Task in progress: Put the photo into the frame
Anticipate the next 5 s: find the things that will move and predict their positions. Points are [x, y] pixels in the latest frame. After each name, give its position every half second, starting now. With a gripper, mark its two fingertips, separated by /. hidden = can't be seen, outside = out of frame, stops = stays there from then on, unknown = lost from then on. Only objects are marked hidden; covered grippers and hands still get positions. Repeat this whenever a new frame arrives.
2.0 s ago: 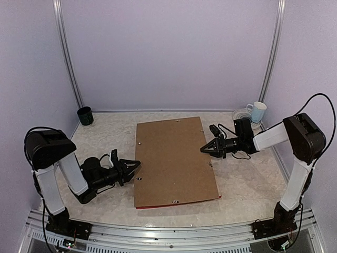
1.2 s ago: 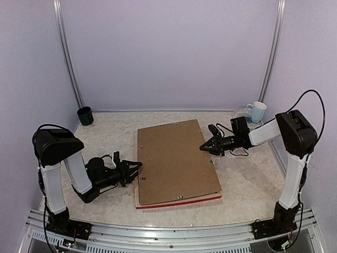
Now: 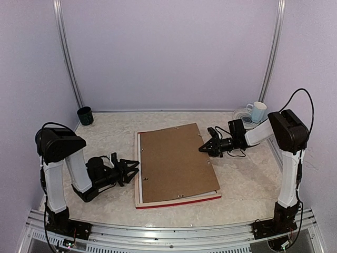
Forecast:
robot's left gripper: [138, 169]/[138, 162] [133, 169]/[134, 162] [131, 171]/[132, 166] [132, 170]/[133, 166] [132, 170]/[133, 166] [133, 170]/[133, 166] [132, 171]/[133, 166] [132, 172]/[133, 163] [134, 148]/[141, 140] [124, 152]/[141, 147] [127, 161]/[144, 157]
robot's right gripper: [200, 149]/[201, 151] [199, 149]/[200, 151] [198, 150]/[199, 152] [196, 151]/[198, 154] [197, 150]/[200, 153] [198, 150]/[203, 153] [200, 145]/[205, 148] [201, 144]/[210, 146] [207, 147]/[219, 148] [205, 149]/[220, 147] [200, 153]/[214, 152]

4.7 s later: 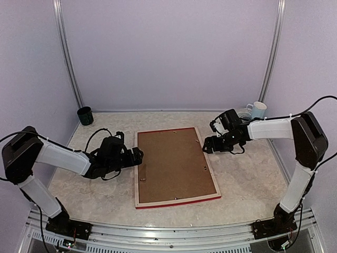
brown backing board: [172, 164] [173, 166] [174, 167] [175, 168] [176, 172] stops
red wooden picture frame: [172, 166] [173, 167] [174, 168] [175, 169] [176, 173] stops
robot's left gripper: [125, 158]/[143, 154] [129, 162]/[146, 159] [135, 163]/[149, 161] [137, 165]/[151, 163] [138, 167]/[153, 166] [128, 146]/[144, 143] [130, 151]/[145, 150] [131, 157]/[145, 157] [131, 155]/[145, 155] [133, 150]/[147, 150] [132, 157]/[144, 158]
robot's right gripper: [203, 150]/[217, 149] [198, 153]/[212, 152] [195, 155]/[208, 155] [196, 163]/[211, 162] [199, 165]/[214, 164] [197, 148]/[213, 144] [203, 158]/[218, 153] [209, 163]/[218, 160] [208, 161]/[213, 160] stops

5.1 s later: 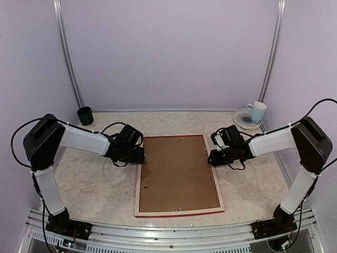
robot's right gripper: [208, 161]/[212, 161] [208, 161]/[212, 161] [208, 161]/[212, 161] [207, 161]/[212, 161] [207, 162]/[211, 161] [206, 162]/[211, 161] [206, 162]/[211, 161] [206, 162]/[211, 161] [204, 162]/[212, 161] [205, 154]/[216, 153] [201, 139]/[212, 138]

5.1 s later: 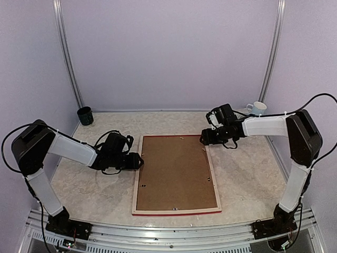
robot's right gripper: [201, 140]/[212, 139] [203, 148]/[213, 147] [203, 148]/[212, 147] [204, 149]/[212, 148] [204, 146]/[213, 146] [203, 146]/[211, 145] [203, 144]/[211, 143] [202, 149]/[211, 147] stops

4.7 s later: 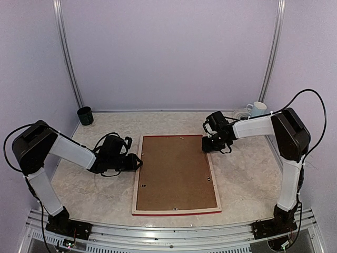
robot's left gripper: [136, 164]/[142, 163] [136, 164]/[142, 163] [136, 164]/[142, 163] [136, 164]/[142, 163] [136, 164]/[142, 163] [136, 164]/[142, 163] [135, 164]/[143, 162] [128, 163]/[140, 161] [127, 153]/[140, 152] [130, 154]/[143, 154] [131, 156]/[142, 156]
robot's right gripper: [203, 149]/[208, 148] [204, 149]/[208, 148] [204, 149]/[209, 148] [201, 142]/[210, 140] [202, 149]/[209, 147] [203, 149]/[209, 147] [201, 150]/[211, 147] [204, 147]/[218, 144] [211, 158]/[225, 155] [210, 166]/[223, 164] [208, 166]/[216, 165]

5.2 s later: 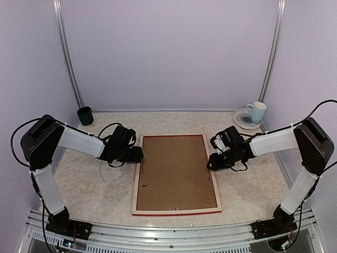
robot's left gripper: [132, 156]/[143, 156] [134, 154]/[143, 155] [137, 154]/[143, 154] [134, 154]/[143, 153] [132, 154]/[144, 153] [131, 169]/[144, 170] [127, 180]/[139, 182] [130, 183]/[142, 186] [131, 184]/[142, 187] [132, 183]/[143, 186] [134, 182]/[144, 184]
robot's right gripper: [208, 166]/[215, 166] [208, 166]/[214, 166] [208, 166]/[214, 165] [208, 166]/[215, 165] [207, 161]/[217, 159] [210, 169]/[220, 167] [212, 178]/[222, 176] [210, 178]/[219, 176] [209, 177]/[217, 175] stops

